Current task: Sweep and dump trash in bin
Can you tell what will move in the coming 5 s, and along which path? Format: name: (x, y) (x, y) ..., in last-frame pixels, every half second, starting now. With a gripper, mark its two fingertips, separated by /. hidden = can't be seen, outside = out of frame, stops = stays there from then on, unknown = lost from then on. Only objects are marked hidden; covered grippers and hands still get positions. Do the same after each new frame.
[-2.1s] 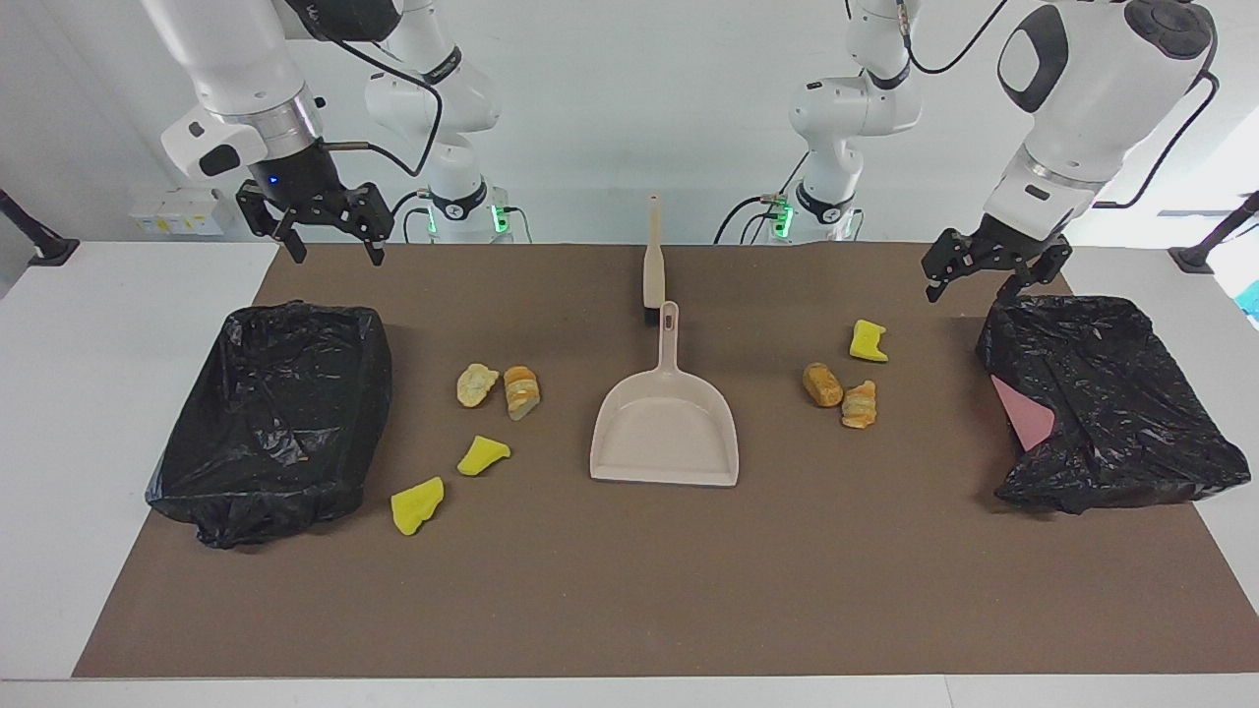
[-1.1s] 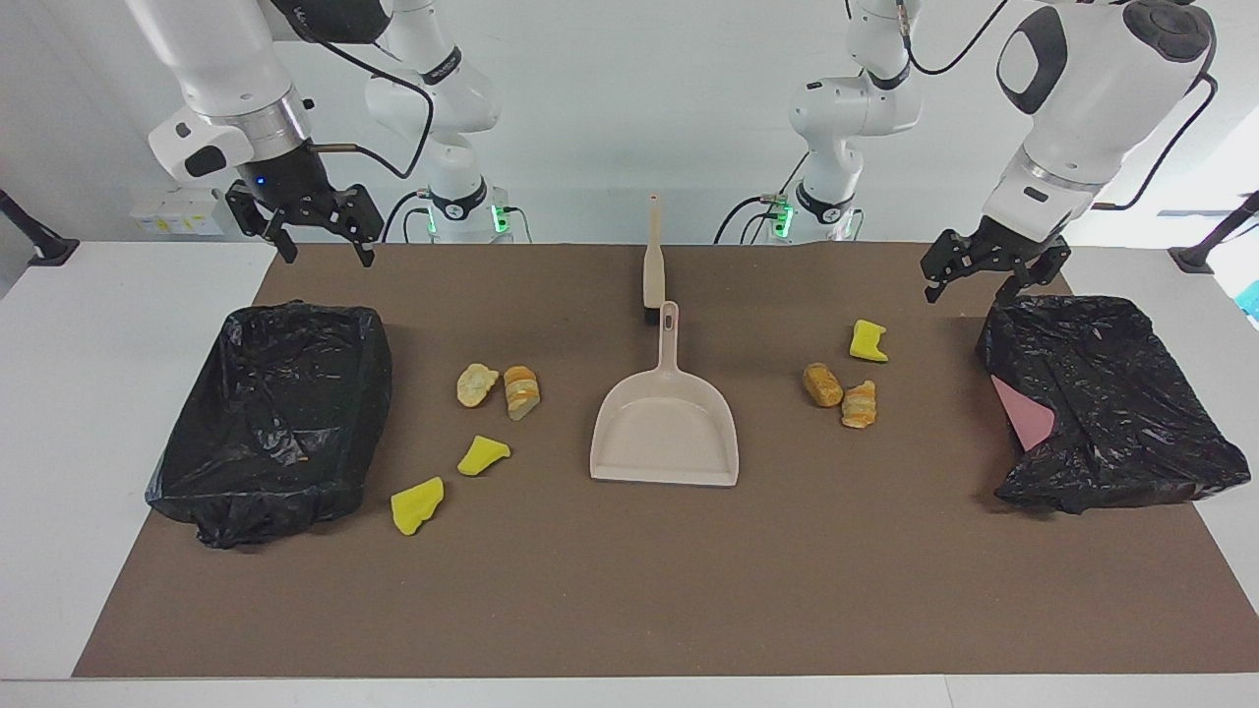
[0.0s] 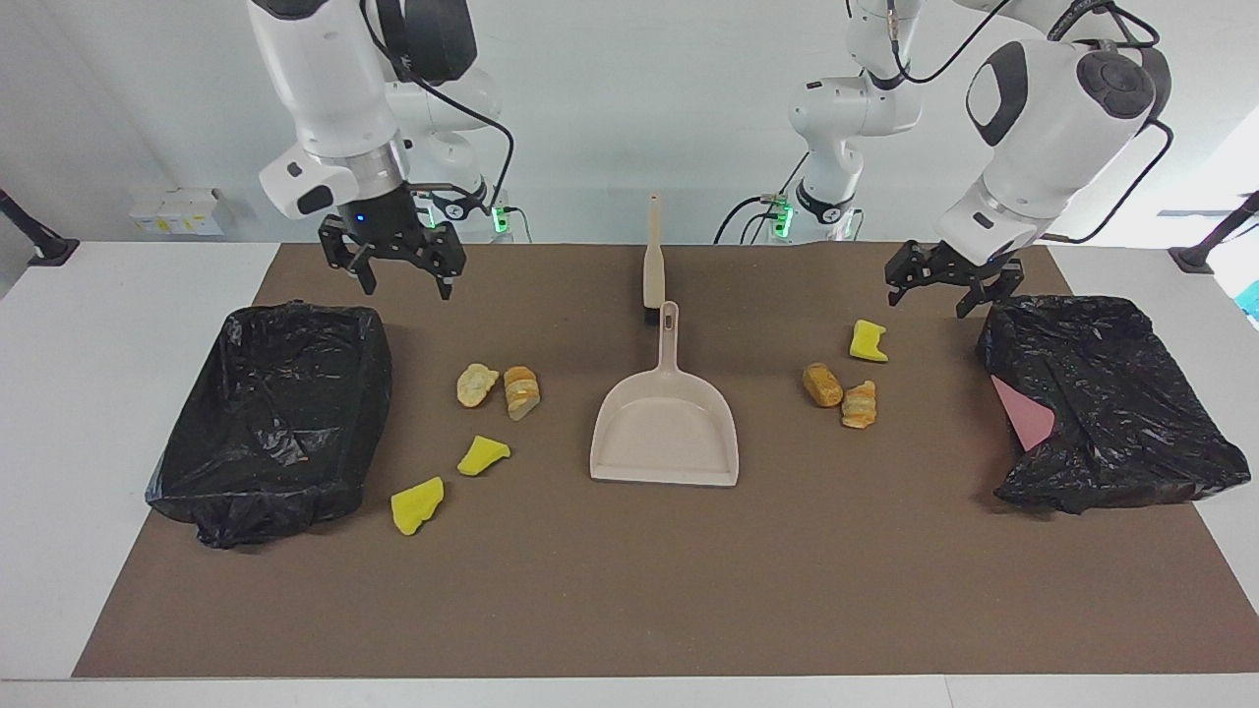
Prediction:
beige hand brush: (653, 265) (653, 265) (653, 265) (653, 265) hidden hidden hidden (708, 289) (743, 297) (801, 308) (855, 326)
robot's left gripper: (895, 302)/(958, 312) (812, 305)/(863, 328) (729, 288)/(771, 311) (643, 239)/(684, 256) (633, 227)/(665, 237) (643, 233)/(662, 238) (665, 249)/(678, 251) (699, 258)/(712, 259) (741, 251)/(755, 252) (783, 257)/(797, 257) (826, 282)/(840, 279)
robot's right gripper: (375, 291)/(445, 296) (480, 336)/(546, 340) (498, 305)/(562, 308) (553, 335)/(613, 335) (626, 343)/(682, 343) (643, 356)/(696, 356) (645, 353)/(695, 353) (646, 350)/(685, 350) (656, 350)/(673, 350) (644, 341)/(662, 339) (604, 357)/(619, 348)

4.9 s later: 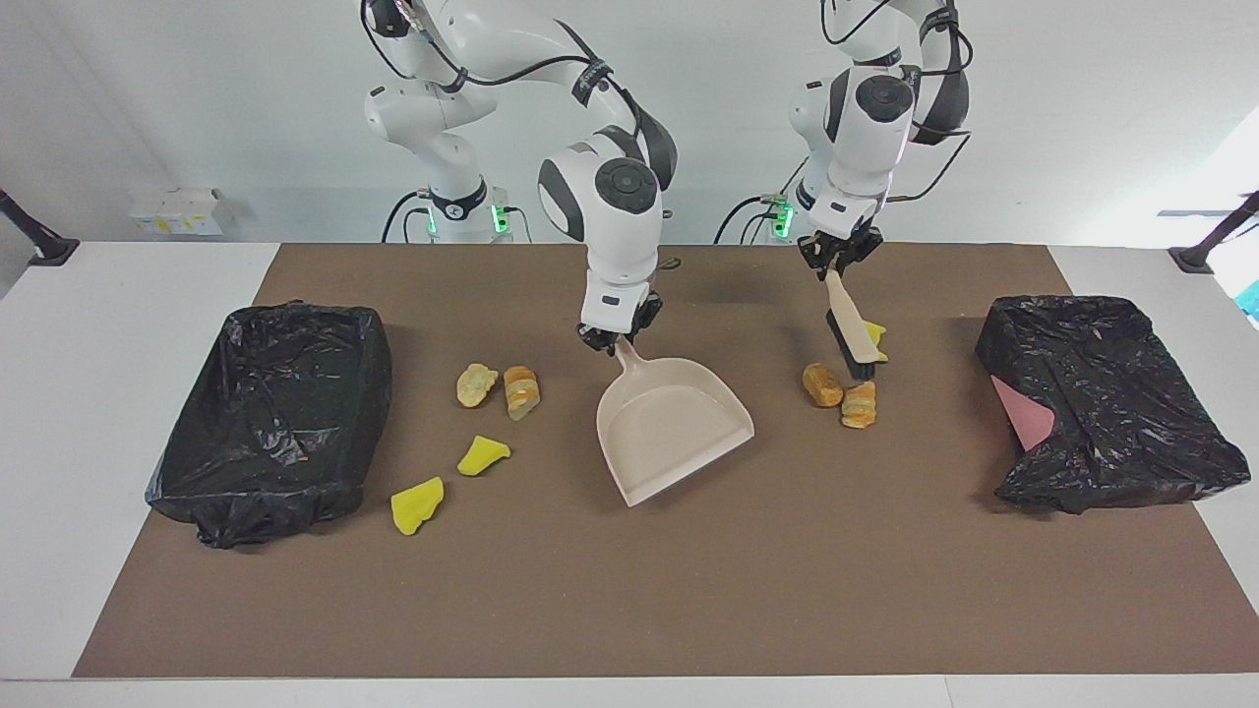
beige dustpan: (665, 417) (665, 411) (657, 401) (648, 397) (638, 394) stops
beige hand brush: (848, 324) (896, 336) (901, 317) (875, 344) (849, 372) (794, 372) (711, 367) (699, 375) (808, 415) (846, 425) (778, 412)
yellow sponge piece: (868, 342) (868, 342) (868, 342) (841, 365) (814, 388) (763, 388) (694, 387) (680, 397) (704, 389) stops
brown bread roll: (822, 384) (822, 384) (822, 384) (808, 398) (794, 412) (767, 424) (714, 453) (698, 468) stops
striped croissant piece: (860, 405) (860, 405) (860, 405) (846, 417) (833, 430) (811, 445) (802, 448) (801, 448) (801, 448) (799, 448) (725, 435)
robot's left gripper: (822, 279)/(836, 277) (865, 290)/(879, 287) (871, 273)/(884, 269) (834, 308)/(846, 304) (821, 330)/(834, 328) (774, 325)/(787, 325) (700, 325)/(714, 326) (683, 325)/(697, 326) (783, 366)/(797, 365) (826, 376)/(841, 376) (715, 340)/(728, 343)
robot's right gripper: (609, 354)/(624, 346) (588, 365)/(600, 353) (576, 371)/(585, 357) (565, 377)/(570, 362) (555, 381)/(559, 365) stops

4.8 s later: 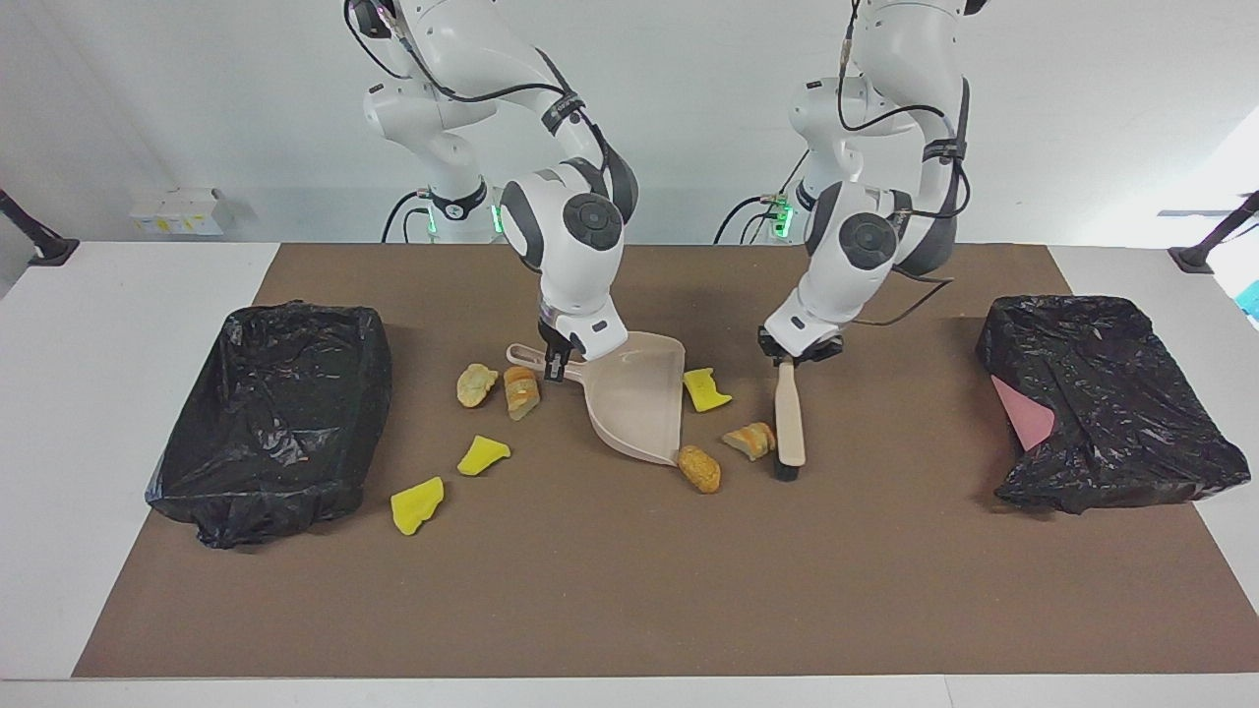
beige dustpan: (632, 391) (632, 391) (632, 391) (632, 391) (632, 391) (631, 391) (629, 392) (626, 397) (610, 401) (524, 393) (365, 371)
beige hand brush: (789, 413) (765, 411) (740, 409) (748, 438) (723, 424) (674, 382) (692, 386) (721, 389) (727, 362) (711, 329) (695, 322)
yellow sponge piece: (704, 389) (693, 395) (681, 401) (681, 401) (680, 388) (648, 360) (639, 360) (636, 364) (623, 366) (543, 354) (391, 331)
brown bread roll: (698, 468) (698, 468) (698, 468) (698, 468) (682, 438) (639, 391) (635, 390) (632, 393) (618, 397) (533, 387) (375, 363)
striped croissant piece: (749, 441) (693, 427) (637, 413) (635, 413) (633, 412) (609, 397) (604, 395) (600, 399) (584, 401) (497, 396) (332, 375)
robot's left gripper: (775, 363)/(789, 365) (679, 325)/(693, 328) (730, 357)/(745, 360) (753, 393)/(768, 397) (755, 383)/(768, 390) (688, 332)/(701, 339) (688, 338)/(702, 340) (698, 344)/(712, 342) (702, 322)/(715, 320) (684, 291)/(697, 288) (668, 284)/(680, 282)
robot's right gripper: (551, 380)/(554, 364) (550, 380)/(553, 364) (550, 380)/(553, 364) (550, 380)/(553, 365) (550, 380)/(553, 365) (549, 380)/(552, 365) (549, 380)/(552, 365) (545, 382)/(549, 367) (528, 385)/(532, 369) (433, 379)/(439, 362) (247, 353)/(257, 336)

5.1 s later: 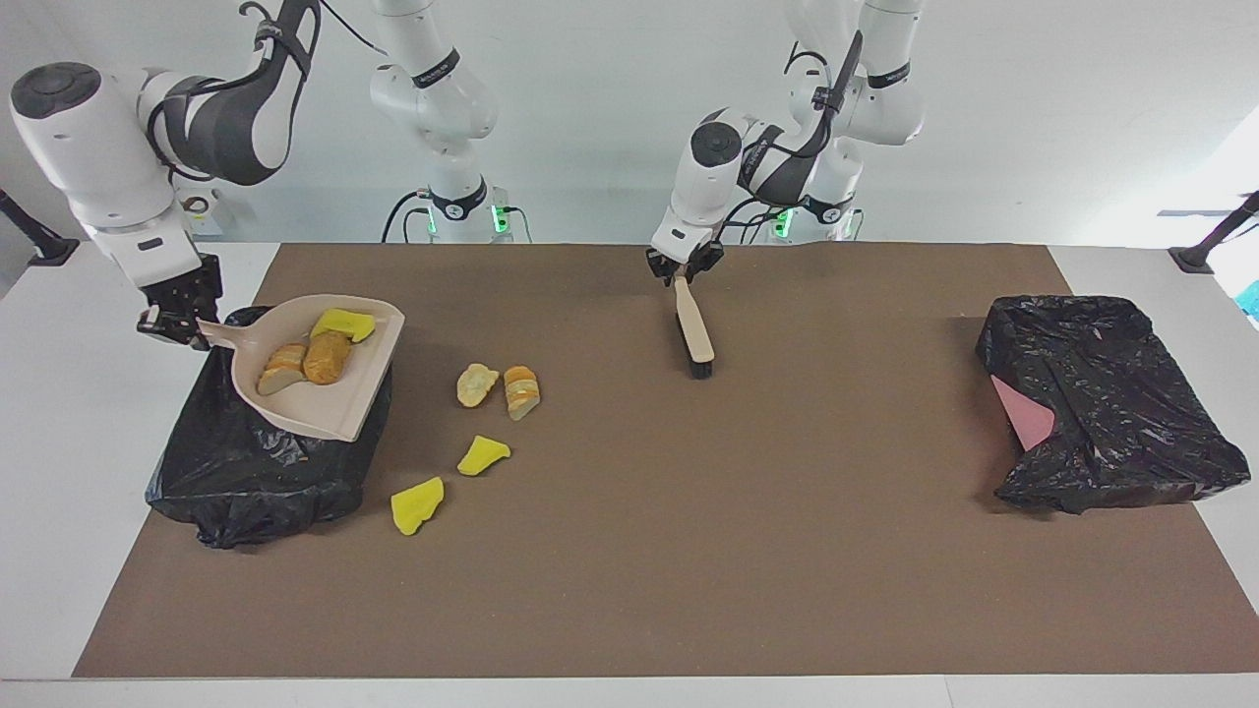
beige dustpan: (317, 364) (250, 364) (224, 365) (211, 359) (190, 345) (234, 369) (338, 433) (441, 486) (544, 508) (648, 504) (695, 497)
yellow sponge piece: (344, 324) (283, 328) (283, 338) (300, 347) (290, 351) hidden (287, 352) stops
brown bread roll: (327, 356) (272, 359) (313, 370) (334, 368) stops
striped croissant piece: (281, 368) (227, 368) (274, 386) (311, 389) stops
robot's left gripper: (665, 284)/(683, 282) (676, 307)/(720, 298) (738, 337)/(784, 328) (832, 348)/(888, 345) (894, 319)/(957, 318) (927, 307)/(990, 304) (928, 308)/(992, 304) (949, 295)/(1016, 294) stops
robot's right gripper: (204, 348)/(215, 332) (125, 344)/(134, 328) (111, 342)/(118, 323) (109, 311)/(118, 292) (76, 282)/(87, 264) (121, 310)/(132, 291) (234, 368)/(248, 352) (358, 409)/(378, 397) (503, 413)/(524, 408) (630, 413)/(650, 412) (680, 402)/(700, 401)

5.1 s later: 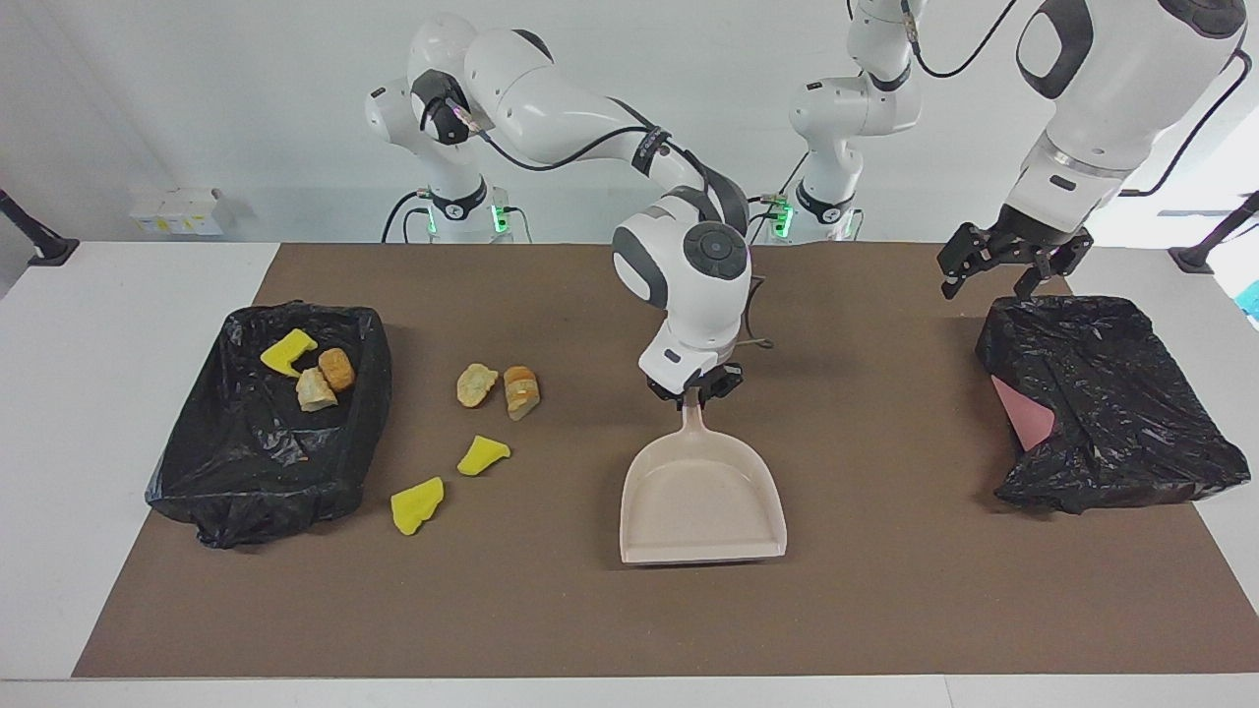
beige dustpan: (702, 496) (704, 491) (704, 490) (704, 490) (704, 490) (704, 490) (702, 490) (695, 492) (709, 480) (732, 462) (742, 419)
beige hand brush: hidden hidden hidden (689, 319) (689, 319) (689, 319) (688, 319) (667, 314) (595, 316) (497, 325) (447, 332)
robot's left gripper: (951, 293)/(1018, 293) (952, 294)/(1019, 293) (937, 296)/(1005, 297) (852, 336)/(919, 345) (741, 374)/(802, 384) (679, 392)/(734, 399) (686, 400)/(713, 403) (688, 401)/(712, 404) (698, 403)/(716, 405) (763, 370)/(781, 378) (803, 348)/(818, 361)
robot's right gripper: (681, 407)/(699, 406) (679, 400)/(712, 400) (672, 366)/(718, 364) (682, 298)/(724, 293) (659, 272)/(697, 266) (662, 262)/(696, 256) (664, 269)/(687, 265) (665, 267)/(678, 266) (602, 248)/(616, 249) (518, 265)/(531, 270) (478, 274)/(490, 281)

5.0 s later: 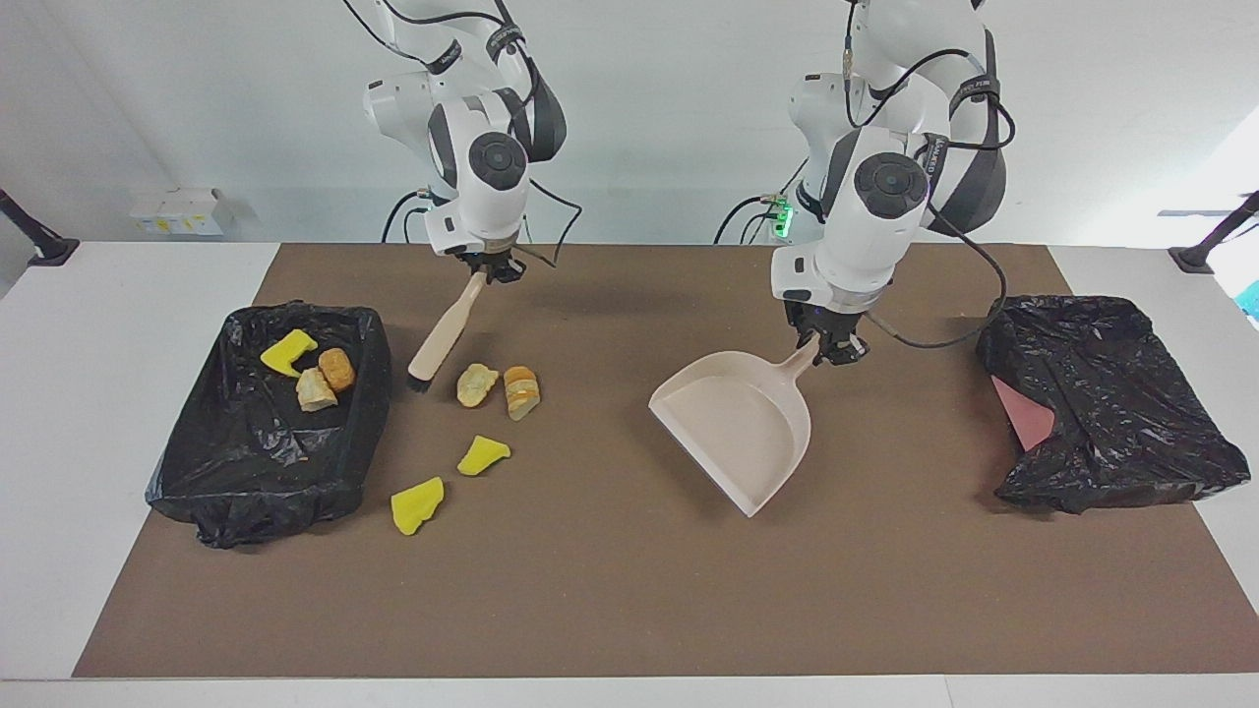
beige dustpan: (742, 419) (705, 388) (688, 385) (672, 382) stops
beige hand brush: (447, 332) (474, 352) (517, 356) (561, 360) (602, 350) (535, 388) (426, 453) (393, 478) (426, 467) (534, 414) (589, 380)
pale bread piece: (476, 384) (486, 385) (532, 389) (578, 393) (645, 376) (643, 380) stops
striped croissant piece: (521, 391) (523, 391) (562, 397) (602, 403) (657, 404) (658, 407) (663, 413) (663, 412) (664, 410) (667, 407) (675, 405)
small yellow sponge wedge: (482, 454) (482, 454) (482, 454) (482, 454) (482, 454) (482, 454) (482, 454) (482, 454) (508, 437) (565, 398) (613, 377)
large yellow sponge piece: (417, 505) (417, 505) (417, 505) (417, 505) (417, 505) (417, 505) (417, 505) (417, 505) (466, 484) (572, 437) (630, 412)
robot's left gripper: (803, 348)/(818, 361) (783, 342)/(791, 358) (749, 349)/(754, 364) (746, 349)/(751, 364) (745, 353)/(750, 367) (744, 354)/(749, 368) (738, 349)/(746, 362) (734, 346)/(743, 358) (733, 337)/(742, 350) stops
robot's right gripper: (478, 274)/(490, 281) (505, 297)/(516, 303) (548, 309)/(561, 314) (573, 300)/(586, 302) (592, 289)/(605, 288) (518, 321)/(532, 321) (413, 383)/(430, 385) (371, 407)/(387, 410) (418, 394)/(434, 396) (521, 344)/(535, 344) (573, 311)/(586, 310)

